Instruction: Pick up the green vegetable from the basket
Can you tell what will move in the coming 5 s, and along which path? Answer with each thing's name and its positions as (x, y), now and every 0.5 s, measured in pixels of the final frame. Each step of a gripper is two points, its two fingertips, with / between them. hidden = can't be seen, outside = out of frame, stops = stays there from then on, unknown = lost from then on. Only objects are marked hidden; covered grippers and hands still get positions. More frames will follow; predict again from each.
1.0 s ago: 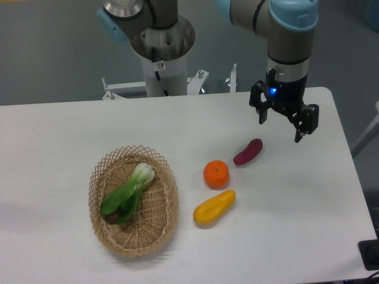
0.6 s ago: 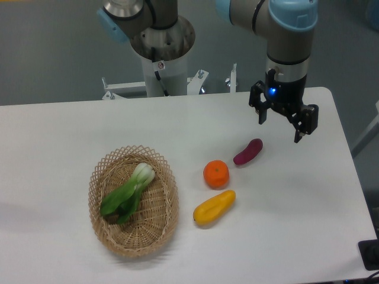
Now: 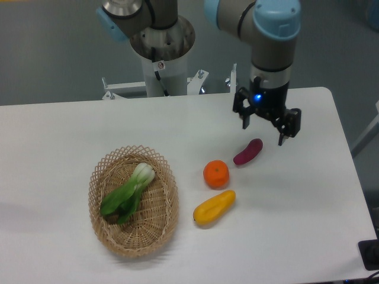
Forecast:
green bok choy: (127, 194) (127, 194) (127, 194) (127, 194) (127, 194) (127, 194) (128, 195) (129, 194) (151, 191) (214, 174) (271, 155)
gripper: (284, 141)/(251, 125) (244, 161)/(209, 149) (190, 191)/(157, 180) (156, 187)/(128, 172) (148, 187)/(122, 171) (148, 190)/(123, 174) (146, 193)/(127, 181) (143, 193)/(130, 185) (155, 192)/(142, 185) (225, 174)/(213, 168) (296, 150)/(283, 143)

